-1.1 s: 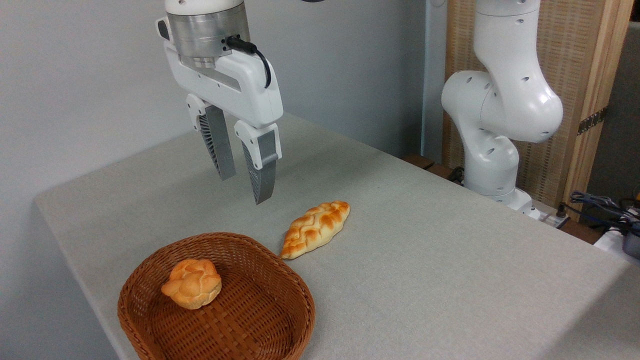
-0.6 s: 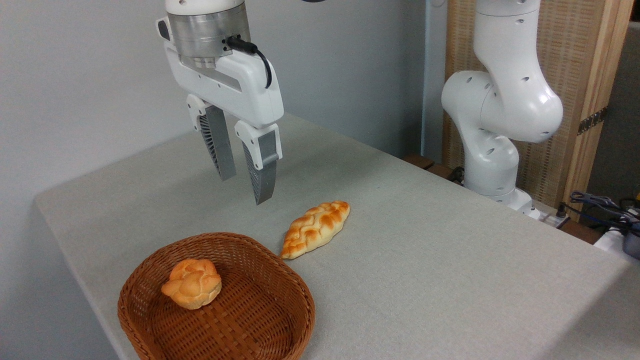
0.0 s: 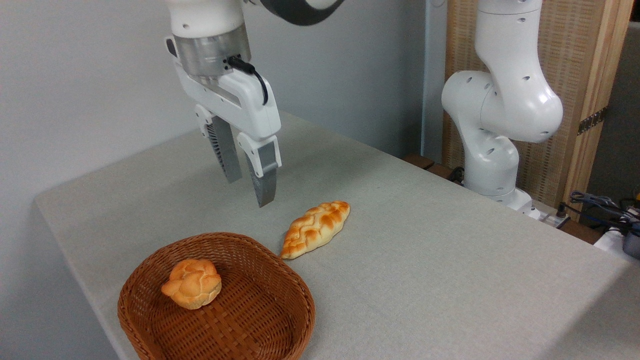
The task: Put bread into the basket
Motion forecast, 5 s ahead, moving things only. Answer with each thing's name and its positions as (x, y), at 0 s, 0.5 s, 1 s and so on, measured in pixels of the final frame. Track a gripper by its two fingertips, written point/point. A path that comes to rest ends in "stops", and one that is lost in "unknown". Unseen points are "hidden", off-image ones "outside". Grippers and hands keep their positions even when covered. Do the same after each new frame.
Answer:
long braided bread loaf: (315, 228) (315, 228) (315, 228) (316, 228) (309, 226) (273, 237) (231, 251) (224, 283) (220, 288) (221, 298) (224, 319)
white two-finger robot gripper: (235, 181)/(266, 205) (271, 196)/(298, 216) (304, 217)/(327, 235) (307, 220)/(327, 236) (301, 217)/(319, 232) (267, 227)/(286, 242) (228, 240)/(248, 256) (223, 267)/(242, 290) (218, 270)/(239, 296) (215, 267)/(240, 298) (214, 266)/(241, 299)

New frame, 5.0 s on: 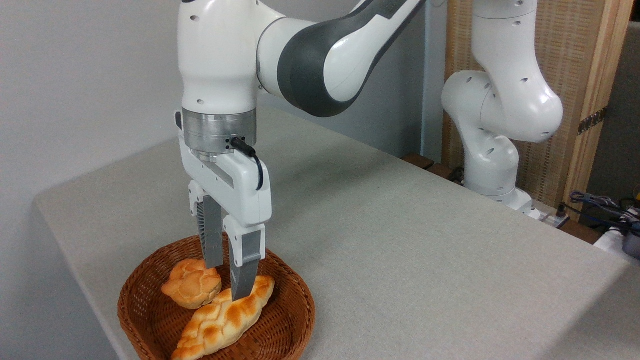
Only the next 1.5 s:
white two-finger robot gripper: (214, 266)/(241, 299) (225, 192)/(258, 217) (224, 182)/(257, 206) (222, 172)/(256, 196)

